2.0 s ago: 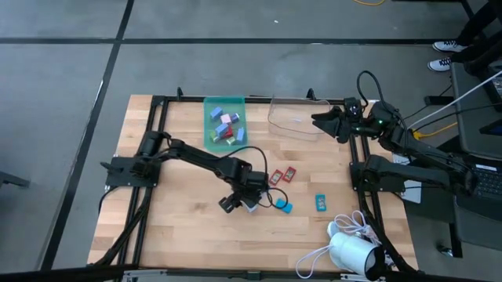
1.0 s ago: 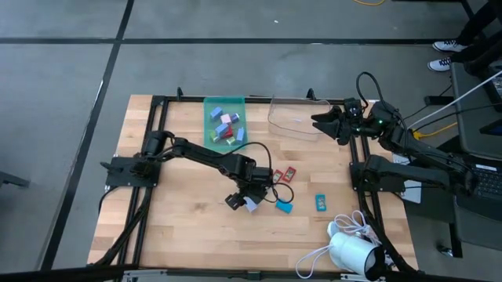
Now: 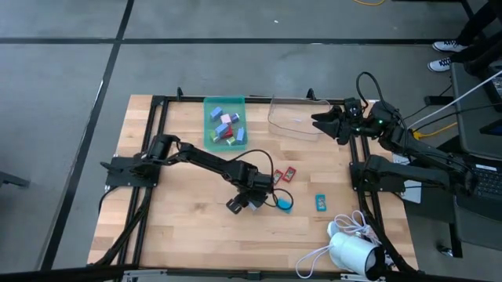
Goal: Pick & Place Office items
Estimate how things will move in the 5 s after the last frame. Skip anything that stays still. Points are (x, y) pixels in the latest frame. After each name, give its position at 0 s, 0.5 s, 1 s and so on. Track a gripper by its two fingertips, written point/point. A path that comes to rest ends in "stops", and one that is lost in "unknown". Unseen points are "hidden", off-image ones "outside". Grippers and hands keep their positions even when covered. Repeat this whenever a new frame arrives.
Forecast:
pale lavender eraser: (253, 204) (262, 190) (280, 129) (285, 104) (291, 104) (291, 120) stops
robot's left gripper: (253, 198)/(248, 203) (259, 187)/(257, 194) (280, 136)/(281, 142) (279, 100)/(282, 105) (291, 102)/(293, 108) (295, 96)/(300, 105) (279, 132)/(286, 143) (266, 169)/(276, 177) (261, 184)/(269, 192) (254, 177)/(261, 188) (255, 178)/(263, 188)
robot's right gripper: (312, 123)/(311, 117) (315, 120)/(312, 113) (316, 121)/(313, 113) (316, 116)/(314, 108) (317, 112)/(315, 106) (316, 114)/(314, 108) (317, 121)/(313, 114) (320, 133)/(312, 124) stops

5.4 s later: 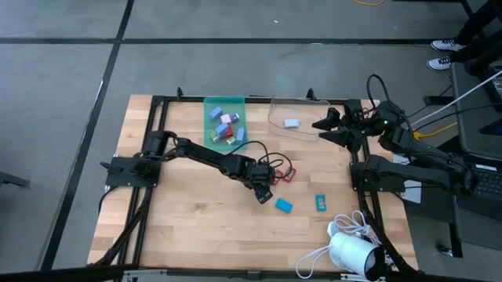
dark blue eraser: hidden hidden hidden (264, 190) (272, 188) (288, 156) (290, 120) (287, 114) (284, 124) stops
red eraser: (276, 177) (277, 177) (277, 177) (277, 177) (279, 174) (284, 166) (285, 164) (285, 164) (285, 164) hidden hidden
robot's left gripper: (258, 181)/(265, 191) (256, 182)/(263, 192) (252, 182)/(260, 192) (252, 184)/(258, 191) (260, 183)/(264, 188) (288, 155)/(292, 159) (291, 118)/(295, 121) (283, 111)/(287, 113) (292, 105)/(298, 111) (298, 120)/(302, 132) (291, 179)/(291, 193)
robot's right gripper: (319, 134)/(312, 125) (319, 134)/(312, 125) (318, 133)/(312, 124) (318, 133)/(312, 124) (318, 133)/(312, 124) (319, 135)/(312, 126) (319, 134)/(312, 125) (317, 127)/(312, 119) (318, 125)/(312, 118) (319, 140)/(311, 132) (324, 149)/(313, 139)

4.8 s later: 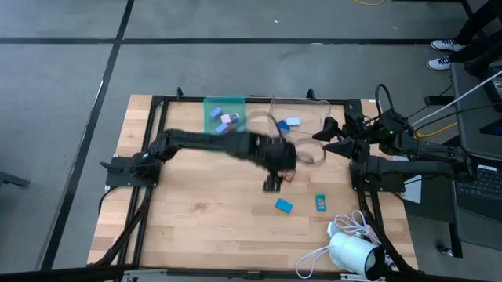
cyan eraser: (284, 206) (284, 206) (284, 207) (288, 201) (292, 196) (296, 190) (296, 145) (290, 111) (281, 107) (282, 115) (282, 114)
robot's left gripper: (286, 161)/(285, 175) (285, 194)/(284, 207) (285, 199)/(282, 211) (283, 198)/(279, 211) (283, 199)/(283, 207) (292, 188)/(293, 195) (303, 146)/(304, 153) (285, 105)/(289, 109) (276, 103)/(281, 109) (289, 113)/(291, 125) (292, 94)/(295, 105)
robot's right gripper: (323, 147)/(312, 137) (324, 150)/(313, 141) (322, 146)/(312, 137) (318, 146)/(309, 138) (314, 147)/(305, 139) (328, 142)/(316, 131) (364, 138)/(355, 127) (359, 141)/(352, 131) (360, 125)/(356, 117) (347, 118)/(346, 114) (306, 149)/(314, 148)

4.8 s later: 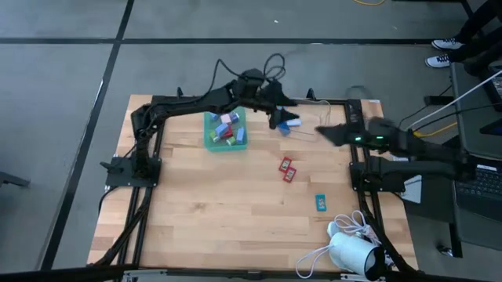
teal labeled eraser: (321, 203) (321, 203) (321, 203) (321, 203) hidden hidden hidden (301, 162) (301, 118) hidden (298, 126)
robot's left gripper: (297, 105)/(299, 117) (288, 97)/(292, 108) (291, 117)/(293, 129) (288, 128)/(286, 140) (287, 129)/(285, 141) (287, 130)/(285, 141) (286, 130)/(283, 141) (274, 102)/(270, 114) (266, 91)/(263, 103) stops
robot's right gripper: (315, 129)/(319, 128) (308, 170)/(319, 169) (319, 210)/(333, 209) (321, 211)/(335, 211) (317, 205)/(331, 204) (314, 206)/(326, 206) (314, 206)/(322, 206) (294, 162)/(299, 164) (297, 119)/(303, 118) (299, 117)/(305, 115) (288, 117)/(300, 115)

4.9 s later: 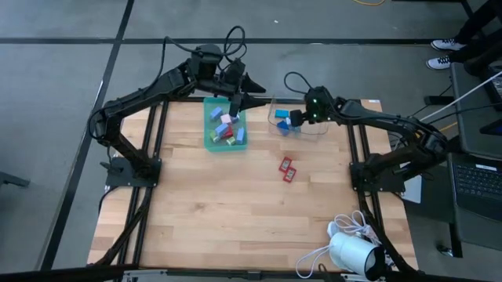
red eraser: (289, 175) (289, 175) (289, 175) (289, 175) (289, 175) (289, 175) (291, 175) (293, 160) (295, 152) hidden hidden
robot's left gripper: (265, 91)/(265, 103) (261, 98)/(261, 111) (262, 104)/(259, 117) (255, 114)/(251, 127) stops
robot's right gripper: (290, 118)/(301, 116) (272, 119)/(281, 118) (264, 162)/(277, 166) (279, 175)/(292, 179) (284, 176)/(298, 180) (283, 177)/(296, 179) (287, 179)/(294, 180) (276, 174)/(282, 176) (294, 130)/(301, 132) (299, 118)/(309, 119) (283, 118)/(297, 120)

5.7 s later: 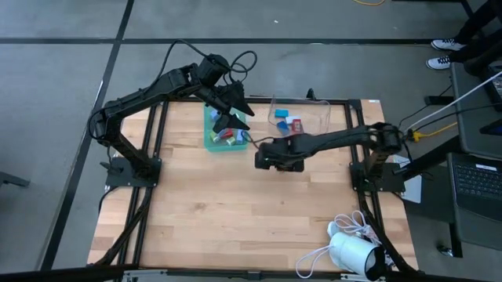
red eraser: hidden hidden hidden hidden (281, 160) (278, 155) (275, 151) (287, 135) (298, 118) (308, 109) (313, 125)
robot's left gripper: (254, 116)/(249, 129) (249, 120)/(244, 133) (249, 120)/(244, 133) (249, 120)/(244, 133) (249, 121)/(244, 133) (249, 121)/(244, 133) (249, 120)/(245, 132) (255, 108)/(251, 120) (258, 93)/(258, 105) (259, 70)/(264, 83) (259, 77)/(263, 90)
robot's right gripper: (266, 166)/(279, 168) (275, 170)/(288, 171) (274, 170)/(286, 172) (275, 161)/(288, 163) (279, 159)/(289, 161) (280, 161)/(287, 162) (272, 151)/(278, 152) (294, 109)/(300, 110) (309, 114)/(316, 114) (302, 105)/(314, 104) (307, 103)/(316, 102)

